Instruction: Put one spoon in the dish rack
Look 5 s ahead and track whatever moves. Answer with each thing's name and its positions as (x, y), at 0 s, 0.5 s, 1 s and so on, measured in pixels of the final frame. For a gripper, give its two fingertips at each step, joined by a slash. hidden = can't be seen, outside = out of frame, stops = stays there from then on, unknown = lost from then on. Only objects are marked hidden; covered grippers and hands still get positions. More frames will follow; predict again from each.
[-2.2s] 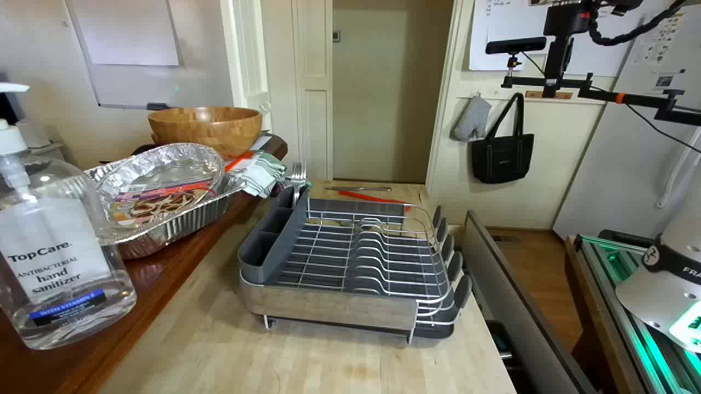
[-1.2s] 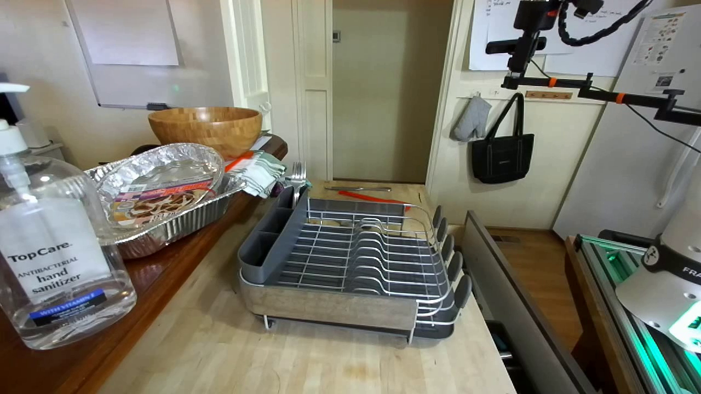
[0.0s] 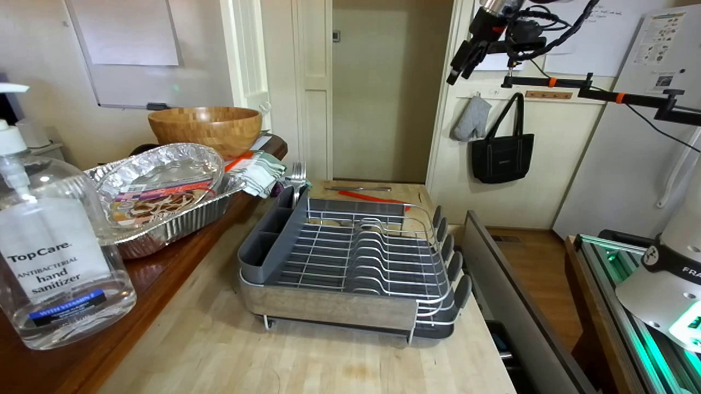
gripper: (463, 78)/(450, 84) (428, 101)/(411, 99) (422, 103)/(405, 99) (420, 103)/(403, 99) (403, 118)/(390, 117) (404, 134)/(395, 138) (390, 141)/(377, 145) (387, 143)/(368, 144) (377, 162)/(352, 159) (370, 184)/(344, 182) (369, 190)/(343, 188)

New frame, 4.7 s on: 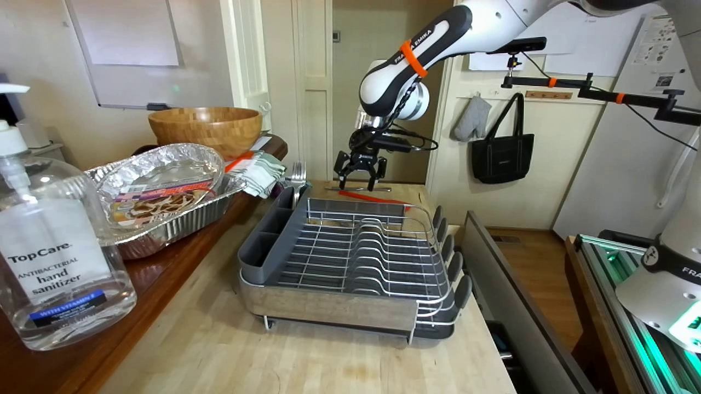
metal spoon: hidden hidden hidden hidden hidden hidden hidden hidden hidden (365, 192) (375, 174)
gripper: (369, 190)/(343, 189) (369, 191)/(343, 189) (372, 204)/(346, 205) (377, 208)/(352, 210) (375, 211)/(350, 212) (366, 210)/(342, 211) (354, 214)/(340, 215) (350, 215)/(345, 216) (355, 213)/(354, 213) (356, 200)/(355, 200) (365, 173)/(364, 174)

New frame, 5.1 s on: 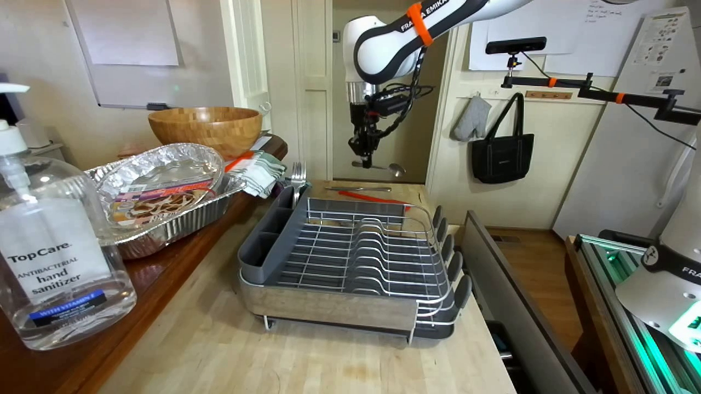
metal spoon: (379, 167) (384, 151) (377, 145) (370, 140) (354, 155) (342, 154) (329, 158) (314, 167) (303, 181) hidden hidden
gripper: (368, 167)/(367, 168) (371, 152)/(370, 152) (364, 142)/(363, 143) (354, 146)/(354, 146) (339, 162)/(339, 163) (330, 163)/(331, 164) (317, 165)/(318, 166) (306, 173)/(307, 174) (299, 182)/(300, 183) (294, 190)/(296, 190) (292, 196)/(293, 196)

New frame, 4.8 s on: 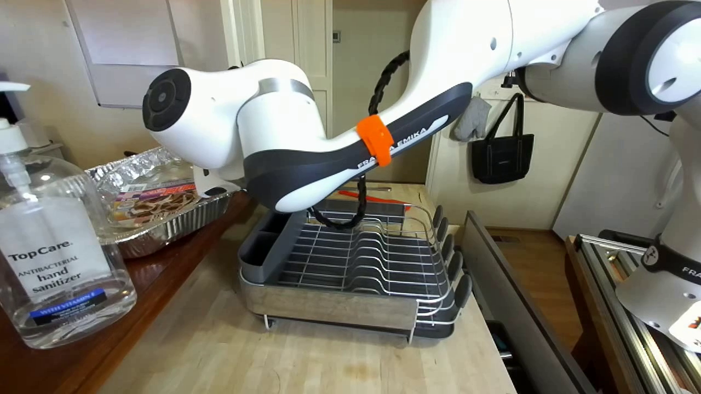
gripper: (293, 192)/(294, 193) (287, 199)/(289, 200) (283, 204)/(284, 205) (282, 208)/(284, 209) (278, 206)/(284, 209) (264, 196)/(290, 209) (258, 192)/(293, 210) (268, 190)/(299, 212) (272, 185)/(295, 215) (272, 170)/(280, 204) (269, 165)/(258, 195)

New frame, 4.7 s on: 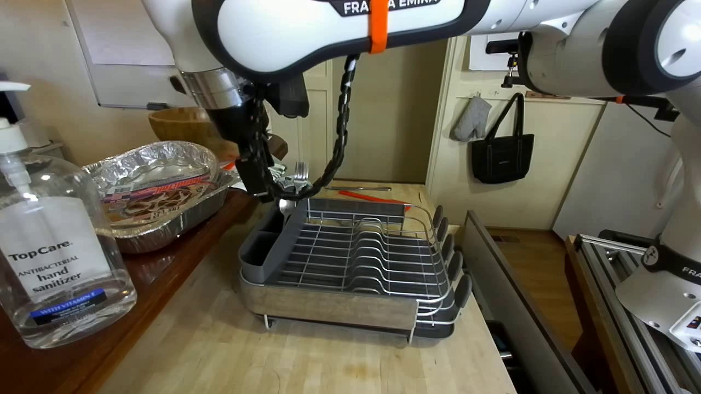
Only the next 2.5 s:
gripper: (269, 165)/(269, 198) (268, 167)/(250, 193) (288, 170)/(270, 193) (317, 172)/(300, 192) (344, 168)/(333, 184) (369, 158)/(361, 173)

